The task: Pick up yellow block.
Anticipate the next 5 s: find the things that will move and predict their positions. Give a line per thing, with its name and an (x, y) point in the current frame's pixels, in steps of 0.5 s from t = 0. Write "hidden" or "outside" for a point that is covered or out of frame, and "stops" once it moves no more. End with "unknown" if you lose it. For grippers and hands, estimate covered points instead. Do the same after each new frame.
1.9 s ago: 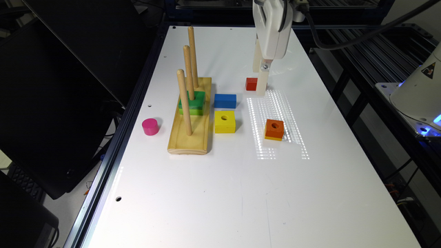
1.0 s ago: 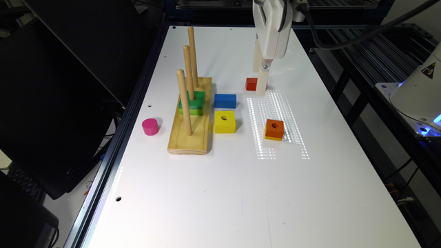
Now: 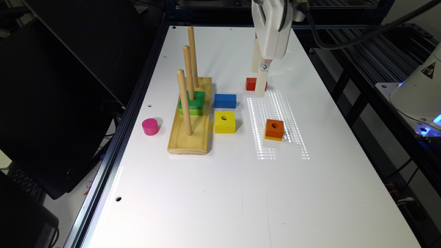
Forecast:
gripper: (256, 76) (253, 77) (249, 79) (245, 81) (239, 84) (234, 87) (231, 89) (231, 100) (229, 102) (230, 105) (229, 107)

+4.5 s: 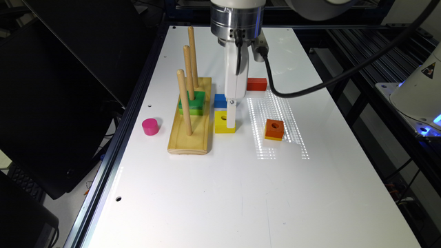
gripper: (230, 105) (229, 107) (228, 111) (219, 110) (219, 110) (220, 111) (221, 112) (225, 116) (225, 116) (224, 116) (223, 119)

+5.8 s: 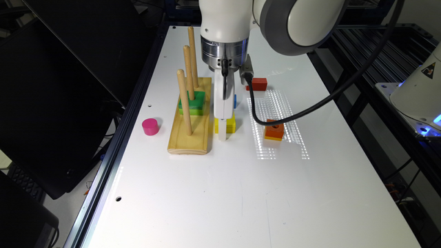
yellow block: (225, 122) (225, 123) (225, 123) (224, 122) (224, 122) (224, 118) (225, 105) (226, 95) (227, 83) (229, 68) (230, 54)
gripper: (222, 119) (222, 119) (222, 119) (222, 119) (222, 119) (222, 118) (223, 105) (223, 92) (223, 85) (227, 67) (226, 64)

